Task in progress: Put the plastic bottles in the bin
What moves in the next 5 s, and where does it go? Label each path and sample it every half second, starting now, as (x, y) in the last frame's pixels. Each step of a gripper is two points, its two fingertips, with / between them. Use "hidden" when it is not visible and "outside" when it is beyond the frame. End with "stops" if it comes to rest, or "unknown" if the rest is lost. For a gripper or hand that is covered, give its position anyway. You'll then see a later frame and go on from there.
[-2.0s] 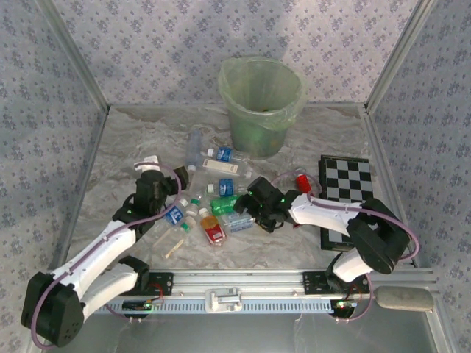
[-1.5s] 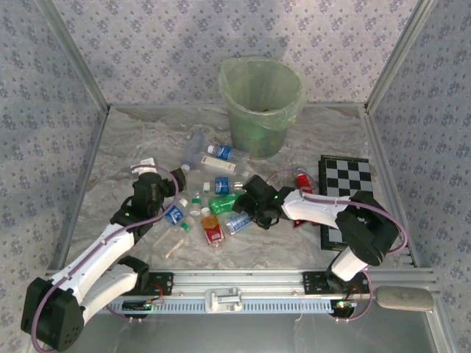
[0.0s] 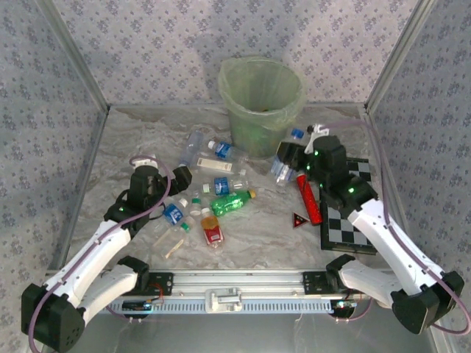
clear bottle with blue cap: (287, 157) (285, 96) (266, 71) (263, 85) (261, 99) (260, 109) stops
bluish unlabelled bottle: (191, 149) (191, 149) (191, 149) (191, 149) (191, 149) (191, 149) (191, 149) (191, 149) (191, 149) (190, 149) (204, 121)
robot's left gripper: (163, 179)/(186, 170) (157, 176)/(181, 168) (161, 166)/(185, 161) (163, 166)/(187, 163) (160, 163)/(185, 159) (157, 149)/(182, 145) (172, 137)/(193, 135) (179, 146)/(199, 144) (182, 150)/(199, 149) (184, 150)/(195, 149) (180, 126)/(190, 125)
robot's right gripper: (282, 145)/(296, 148) (281, 82)/(296, 84) (260, 61)/(273, 63) (252, 77)/(270, 81) (250, 71)/(274, 73) (255, 108)/(280, 106) (264, 153)/(288, 152) (265, 156)/(288, 157) stops

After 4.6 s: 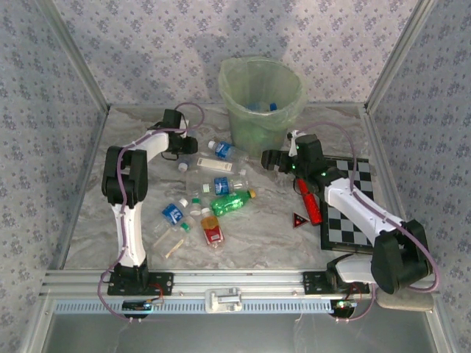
bluish unlabelled bottle: (189, 149) (207, 113) (225, 78) (253, 57) (267, 80) (266, 107) stops
amber bottle with red label: (212, 228) (212, 228) (212, 228) (212, 228) (212, 228) (212, 228) (212, 228) (212, 228) (212, 228) (213, 228) (215, 212)
robot's left gripper: (184, 149)/(194, 149) (181, 117)/(192, 117) (217, 82)/(229, 84) (252, 53)/(263, 56) (266, 77)/(276, 81) (263, 77)/(283, 87) (257, 69)/(280, 80) (214, 112)/(239, 121) (146, 158)/(171, 149) (141, 167)/(165, 155) (140, 167)/(164, 155)
robot's right gripper: (265, 155)/(289, 157) (266, 158)/(290, 160) (267, 160)/(290, 162) (267, 161)/(290, 163) (268, 162)/(290, 164) (268, 161)/(290, 164) (257, 169)/(279, 169) (220, 201)/(243, 194) (202, 224)/(224, 213) (203, 227)/(225, 216) (209, 229)/(224, 221)

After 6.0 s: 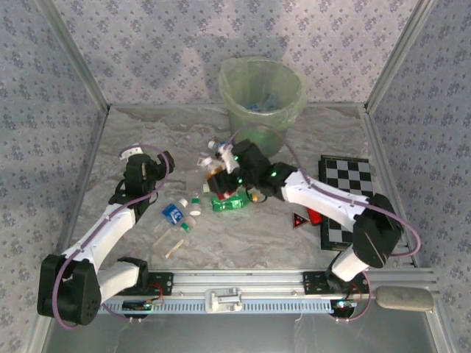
amber bottle with red label: (219, 181) (250, 122) (263, 83) (258, 83) (252, 101) (250, 108) stops
robot's left gripper: (141, 167)/(164, 155) (143, 168)/(165, 156) (147, 168)/(169, 157) (148, 171)/(171, 159) (149, 171)/(171, 160) (154, 173)/(176, 164) (170, 194)/(195, 191) (161, 227)/(187, 224) (158, 240)/(184, 235) (164, 242)/(190, 239) (174, 240)/(190, 239)
robot's right gripper: (210, 182)/(221, 176) (239, 117)/(253, 111) (263, 73)/(278, 70) (251, 83)/(265, 81) (243, 82)/(268, 77) (248, 96)/(276, 90) (245, 153)/(269, 146) (243, 157)/(267, 152) stops

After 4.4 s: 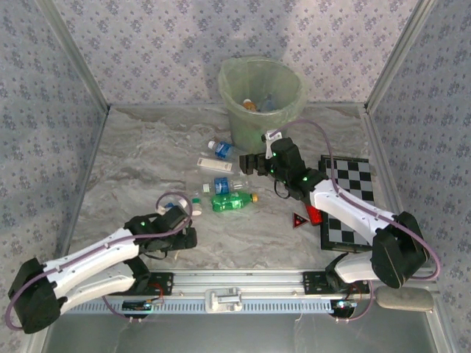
clear bottle with green neck label: (177, 239) (181, 238) (185, 219) (189, 185) (212, 122) (248, 82) (262, 91) (269, 111) (272, 111) stops
robot's left gripper: (163, 242)/(190, 239) (172, 240)/(190, 239) (176, 232)/(190, 232) (184, 191)/(198, 188) (204, 123)/(218, 123) (241, 81)/(254, 85) (258, 83)/(270, 88) (254, 82)/(274, 90) (243, 87)/(266, 95) (193, 130)/(220, 133) (154, 165)/(178, 156)
robot's right gripper: (244, 157)/(269, 152) (244, 156)/(269, 152) (245, 156)/(270, 152) (245, 156)/(270, 151) (248, 160)/(272, 156) (252, 163)/(277, 160) (259, 164)/(284, 162) (263, 165)/(288, 163) (261, 168)/(285, 166) (242, 173)/(265, 169) (216, 194)/(236, 183)

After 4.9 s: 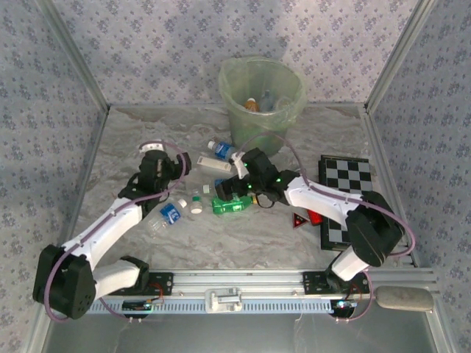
green bottle with yellow cap: (233, 203) (234, 204) (235, 206) (238, 209) (241, 213) (246, 222) (246, 209) (244, 174) (250, 114) (260, 82) (258, 95)
robot's left gripper: (158, 163)/(183, 156) (152, 170)/(175, 159) (154, 171)/(176, 159) (154, 171)/(176, 159) (154, 171)/(176, 159) (154, 171)/(176, 159) (153, 171)/(176, 159) (152, 173)/(174, 161) (149, 174)/(171, 162) (140, 181)/(163, 168) (136, 185)/(159, 171)
robot's right gripper: (219, 189)/(240, 179) (209, 205)/(227, 188) (215, 216)/(230, 195) (222, 219)/(235, 197) (227, 224)/(239, 202) (231, 222)/(238, 209) (230, 217)/(238, 205) (225, 166)/(237, 158) (238, 97)/(252, 92) (249, 56)/(264, 52) (248, 78)/(262, 75)

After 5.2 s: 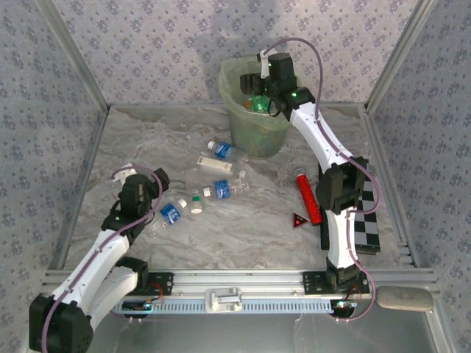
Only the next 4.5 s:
blue-labelled bottle with white cap: (167, 216) (167, 216) (169, 217) (169, 218) (169, 218) (172, 208) (191, 159) (210, 110) (233, 78) (253, 82)
robot's left gripper: (135, 186)/(158, 172) (134, 195)/(157, 182) (145, 210)/(168, 198) (156, 221)/(179, 211) (162, 226)/(182, 219) (163, 221)/(176, 216) (169, 172)/(181, 167) (198, 109)/(212, 108) (228, 81)/(241, 84) (247, 83)/(260, 86)
robot's right gripper: (245, 79)/(267, 76) (250, 75)/(278, 72) (252, 109)/(279, 105) (255, 128)/(281, 125) (257, 134)/(283, 133) (259, 134)/(284, 133) (261, 142)/(286, 141) (263, 151)/(287, 151) (266, 160)/(289, 160) (267, 162)/(291, 162)

